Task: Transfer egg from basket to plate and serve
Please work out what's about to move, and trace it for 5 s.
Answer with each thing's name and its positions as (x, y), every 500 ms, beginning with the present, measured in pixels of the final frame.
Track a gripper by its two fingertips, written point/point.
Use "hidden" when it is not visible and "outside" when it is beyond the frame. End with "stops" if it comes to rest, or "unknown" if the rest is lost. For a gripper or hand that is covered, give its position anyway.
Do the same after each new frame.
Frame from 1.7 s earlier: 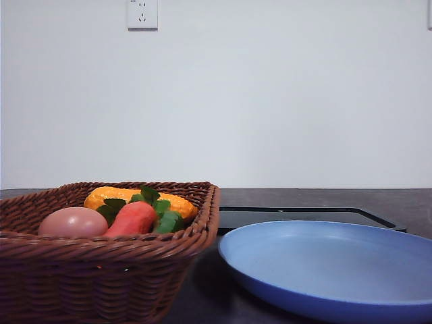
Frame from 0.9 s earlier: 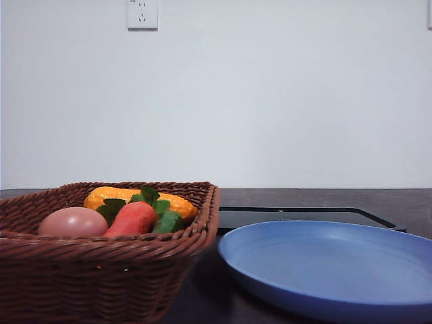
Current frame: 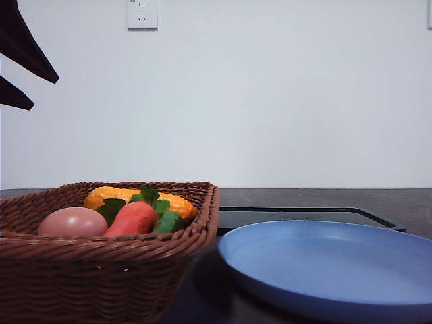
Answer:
brown egg: (73, 226) (73, 226) (73, 226) (73, 226) (73, 226) (73, 226) (65, 217) (89, 149) (224, 36) (308, 94) (345, 151)
blue plate: (340, 270) (340, 244) (340, 218) (345, 184) (363, 132) (365, 128) (365, 128) (365, 127) (349, 147) (338, 168) (340, 173)
left gripper: (57, 80)/(32, 107) (54, 79)/(29, 102) (51, 78)/(26, 98) (54, 103)/(33, 116) (72, 201)/(68, 194) (72, 240)/(73, 226) (65, 236)/(68, 224) (91, 166)/(84, 152) outside (337, 163)/(304, 155) (356, 166)/(310, 159)

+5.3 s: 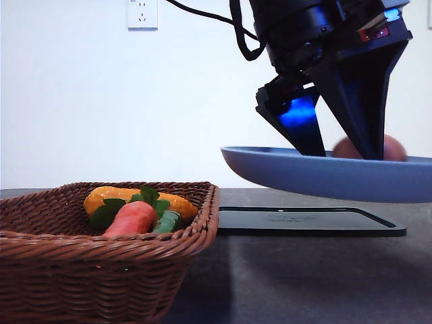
brown egg: (369, 155) (380, 170) (343, 185) (290, 202) (270, 202) (259, 202) (256, 202) stops
blue plate: (342, 173) (336, 187) (319, 198) (298, 209) stops
left gripper: (375, 169)/(317, 162) (273, 28)/(232, 53) outside outside outside (132, 0)/(113, 7) outside outside outside outside outside
right gripper: outside (414, 184)/(423, 197) (387, 194)/(394, 204) (349, 208)/(356, 213) (352, 189)/(366, 195) (377, 129)/(382, 132) outside outside outside outside (396, 104)/(398, 111)

